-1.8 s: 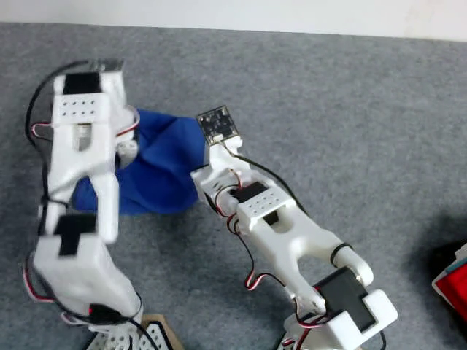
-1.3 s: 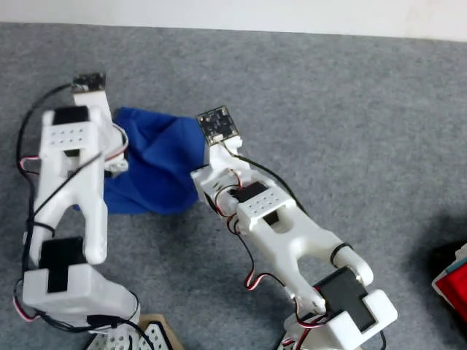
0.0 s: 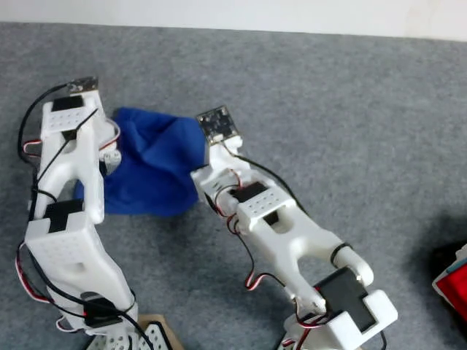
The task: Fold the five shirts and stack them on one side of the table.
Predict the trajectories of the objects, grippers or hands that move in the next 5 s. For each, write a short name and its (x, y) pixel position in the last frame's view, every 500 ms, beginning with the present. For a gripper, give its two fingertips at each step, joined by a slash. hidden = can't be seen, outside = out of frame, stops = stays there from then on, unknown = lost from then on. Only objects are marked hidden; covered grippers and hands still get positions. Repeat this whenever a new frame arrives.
left gripper: (89, 160)/(101, 158) (79, 168)/(91, 165) (65, 177)/(77, 174) (80, 156)/(93, 153) (85, 164)/(97, 162) (86, 182)/(96, 179) (83, 185)/(92, 182) (79, 187)/(88, 184) (84, 165)/(94, 161) (88, 157)/(99, 152) (88, 156)/(99, 152)
right gripper: (200, 174)/(209, 168) (200, 174)/(209, 168) (200, 174)/(209, 168) (200, 174)/(209, 168) (200, 174)/(208, 168) (199, 174)/(208, 168) (199, 173)/(208, 167) (199, 172)/(208, 166) (188, 153)/(197, 148) (189, 149)/(198, 145) (197, 155)/(206, 150)

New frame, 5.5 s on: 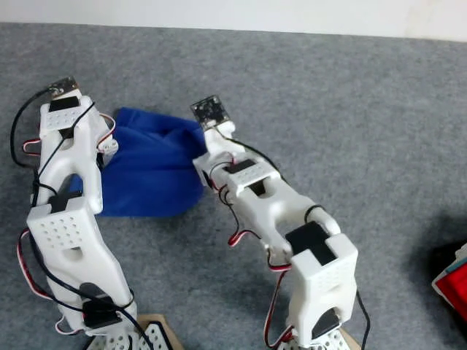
blue folded shirt: (144, 165) (144, 165) (143, 165) (139, 164) (138, 163) (163, 163) (219, 165) (225, 167) (231, 169) (270, 163) (316, 156)
left gripper: (88, 156)/(99, 152) (88, 155)/(99, 150) (74, 135)/(86, 131) (64, 149)/(75, 144) (56, 161)/(67, 156) (61, 163)/(71, 157) stops
right gripper: (207, 163)/(216, 157) (222, 159)/(237, 152) (194, 177)/(212, 166) (190, 171)/(202, 163) (191, 164)/(198, 160) (224, 160)/(230, 156) (283, 162)/(291, 161) (285, 166)/(292, 164) (286, 169)/(294, 167) (323, 164)/(330, 164) (368, 158)/(376, 160)

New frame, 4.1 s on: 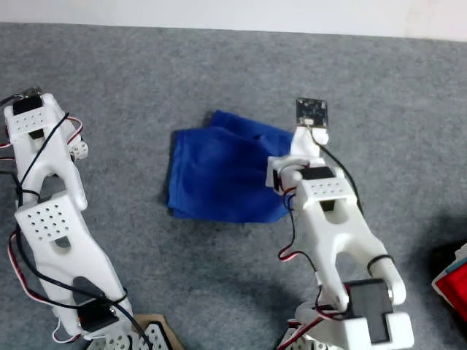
blue folded shirt: (232, 169) (279, 162) (326, 155) (410, 177) (457, 211) (463, 224) (463, 230) (464, 236) hidden hidden hidden
left gripper: (61, 163)/(71, 157) (61, 163)/(71, 157) (61, 163)/(71, 157) (61, 163)/(71, 157) (61, 163)/(71, 157) (61, 163)/(71, 157) (61, 163)/(71, 157) (61, 163)/(71, 157) (66, 157)/(77, 152) (73, 150)/(85, 146) (75, 152)/(87, 149)
right gripper: (286, 169)/(294, 168) (332, 163)/(339, 163) (377, 157)/(385, 159) (437, 191)/(444, 196) outside outside outside outside outside outside (391, 219)/(403, 224)

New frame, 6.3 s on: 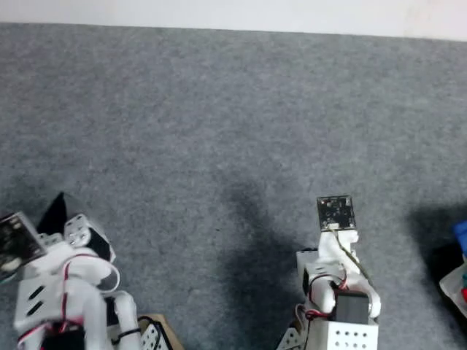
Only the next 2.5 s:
left gripper: (61, 192)/(71, 197) (74, 207)/(84, 208) (87, 222)/(96, 219) (99, 243)/(107, 239) (101, 248)/(109, 244) (101, 248)/(109, 244)

